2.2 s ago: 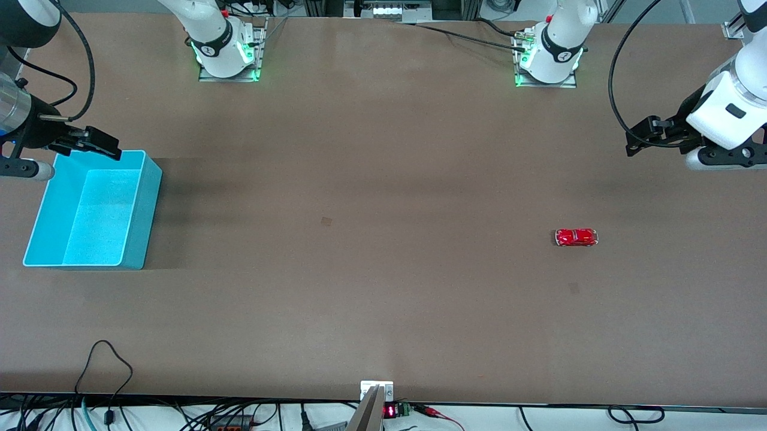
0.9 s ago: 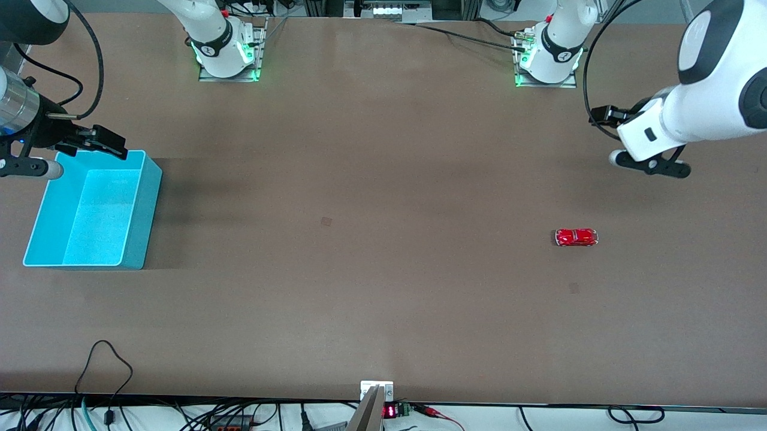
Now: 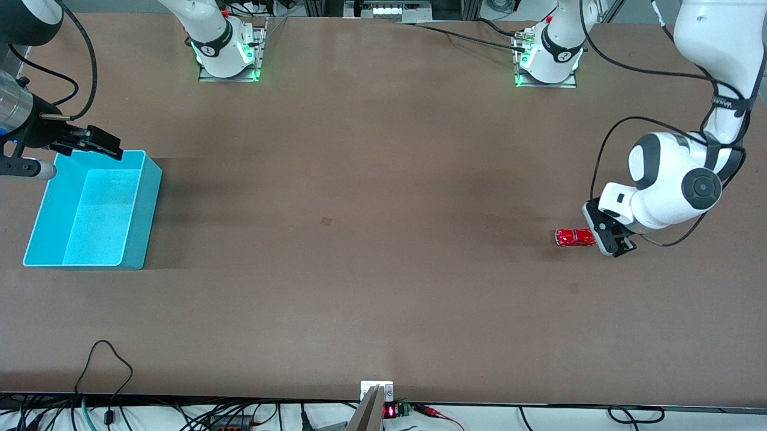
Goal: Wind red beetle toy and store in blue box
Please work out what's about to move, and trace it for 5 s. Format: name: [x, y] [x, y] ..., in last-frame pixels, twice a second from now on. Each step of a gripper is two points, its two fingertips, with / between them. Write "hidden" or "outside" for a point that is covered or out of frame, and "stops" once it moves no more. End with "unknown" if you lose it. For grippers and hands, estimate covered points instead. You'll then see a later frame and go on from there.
red beetle toy car: [575, 237] [575, 237] [575, 238] [579, 239] [606, 237] [623, 235] [598, 235] [516, 235] [409, 233] [328, 232] [296, 232]
robot's left gripper: [587, 216]/[602, 246] [582, 226]/[592, 256] [571, 231]/[576, 247] [571, 232]/[575, 245] [605, 230]/[608, 243] [621, 228]/[624, 241] [631, 223]/[638, 249] [649, 207]/[657, 241] [657, 198]/[670, 232] [669, 180]/[689, 214] [665, 157]/[699, 188]
robot's right gripper: [72, 152]/[118, 156] [72, 152]/[118, 156] [72, 152]/[118, 156] [72, 152]/[118, 156] [72, 152]/[118, 156] [72, 152]/[118, 156] [72, 152]/[118, 156] [72, 152]/[118, 156] [73, 149]/[119, 153] [91, 150]/[135, 152] [129, 153]/[173, 150]

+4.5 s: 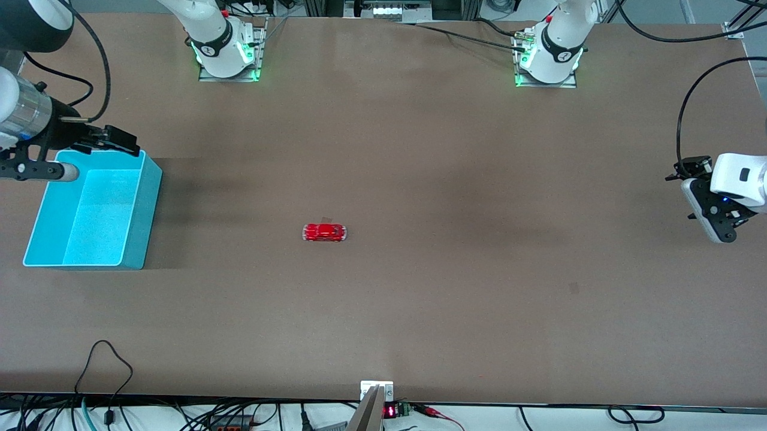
red beetle toy car: [325, 232] [295, 232] [278, 231] [278, 231] [278, 231] [278, 231] [278, 231] [278, 231] [278, 231] [278, 231] [267, 232]
robot's left gripper: [669, 179]/[689, 213] [663, 156]/[698, 186] [643, 170]/[695, 178] [649, 155]/[698, 157] stops
robot's right gripper: [92, 150]/[136, 152] [129, 153]/[173, 150] [139, 153]/[182, 150] [162, 162]/[202, 148] [195, 178]/[221, 150] [236, 199]/[248, 167] [258, 218]/[264, 188] [276, 229]/[280, 199] [280, 237]/[283, 208] [280, 237]/[282, 219] [275, 241]/[278, 227]

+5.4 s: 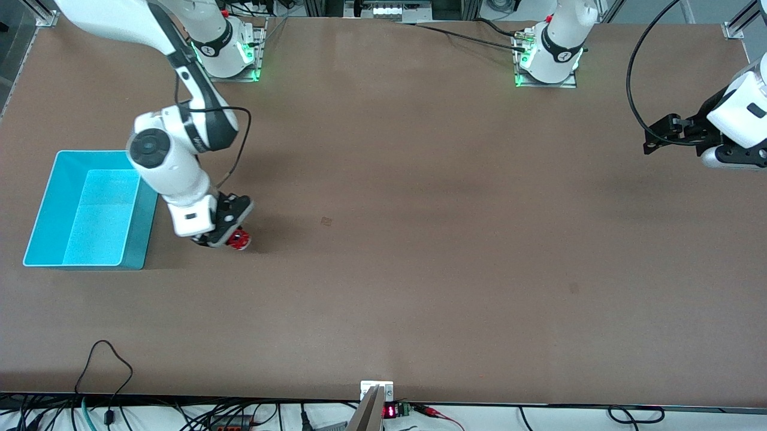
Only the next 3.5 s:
red beetle toy car: [232, 236] [154, 232] [116, 212] [115, 205] [121, 200] stops
robot's right gripper: [224, 242]/[235, 229] [145, 234]/[163, 228] [106, 218]/[124, 217] [100, 204]/[116, 204] [112, 203]/[128, 203] [104, 203]/[131, 204] [73, 208]/[110, 208] [45, 171]/[90, 166]

